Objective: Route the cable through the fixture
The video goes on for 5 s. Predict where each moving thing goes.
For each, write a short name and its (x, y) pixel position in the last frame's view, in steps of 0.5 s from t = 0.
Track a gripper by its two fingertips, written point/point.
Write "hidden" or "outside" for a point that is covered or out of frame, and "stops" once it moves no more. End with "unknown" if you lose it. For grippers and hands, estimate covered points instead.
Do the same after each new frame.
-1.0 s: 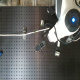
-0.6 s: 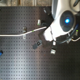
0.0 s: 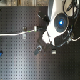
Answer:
white cable with colored tape marks: (42, 29) (42, 29) (42, 28) (42, 28) (42, 30) (42, 27) (42, 28) (42, 29) stops
robot's right gripper: (51, 31)/(51, 31) (50, 31)/(50, 30) (48, 30)/(48, 29) (46, 29)/(46, 28) (43, 29)/(43, 28) (43, 26)/(43, 26) (43, 28)/(43, 27) (43, 28)/(43, 27) (44, 29)/(44, 28) (44, 28)/(44, 28) (43, 26)/(43, 26)

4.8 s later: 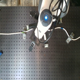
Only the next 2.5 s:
robot's right gripper: (44, 27)/(44, 27) (42, 26)/(42, 26) (41, 29)/(42, 28) (44, 29)/(45, 28) (44, 28)/(45, 28) (43, 28)/(44, 28)

